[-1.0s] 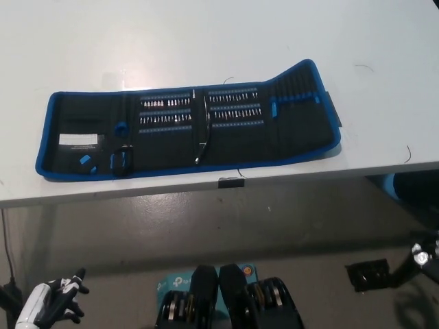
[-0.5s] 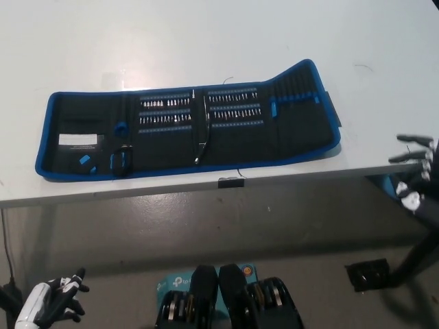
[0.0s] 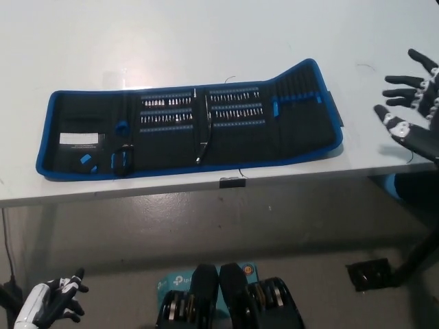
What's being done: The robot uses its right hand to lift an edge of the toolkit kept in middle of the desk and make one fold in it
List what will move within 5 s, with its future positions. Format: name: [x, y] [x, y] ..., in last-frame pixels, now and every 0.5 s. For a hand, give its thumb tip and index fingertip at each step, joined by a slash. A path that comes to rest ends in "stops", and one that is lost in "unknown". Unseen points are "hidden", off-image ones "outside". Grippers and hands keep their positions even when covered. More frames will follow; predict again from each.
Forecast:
black toolkit case with blue trim: [192, 127] [193, 126] [191, 127] [188, 128] [184, 129] [184, 129] [174, 128] [162, 129] [162, 129] [150, 130] [116, 134]
left robot hand: [82, 270]/[87, 290] [82, 269]/[89, 288] [84, 268]/[90, 289] [86, 269]/[92, 290] [87, 265]/[94, 287] [90, 259]/[96, 281] [94, 249]/[100, 271] [101, 239]/[107, 257] [102, 243]/[108, 256] [102, 249]/[108, 259] [104, 249]/[110, 261]
right robot hand: [377, 108]/[410, 51] [323, 122]/[365, 86] [319, 132]/[363, 105] [318, 132]/[363, 113] [312, 126]/[357, 110] [311, 117]/[352, 105] [294, 119]/[330, 108] [278, 124]/[306, 116] [278, 127]/[301, 119] [261, 119]/[278, 106] [212, 129]/[222, 109]

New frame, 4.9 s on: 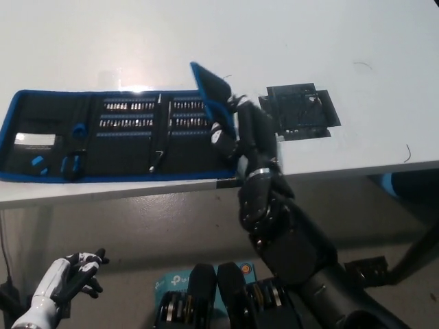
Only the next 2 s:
black toolkit case with blue trim: [118, 133] [110, 138] stops
left robot hand: [102, 250]/[108, 261] [109, 247]/[115, 259] [109, 247]/[115, 261] [108, 254]/[112, 270] [104, 262]/[109, 278]
right robot hand: [216, 120]/[228, 101] [195, 164]/[194, 141] [202, 169]/[182, 133] [204, 169]/[193, 133] [186, 165]/[182, 110]

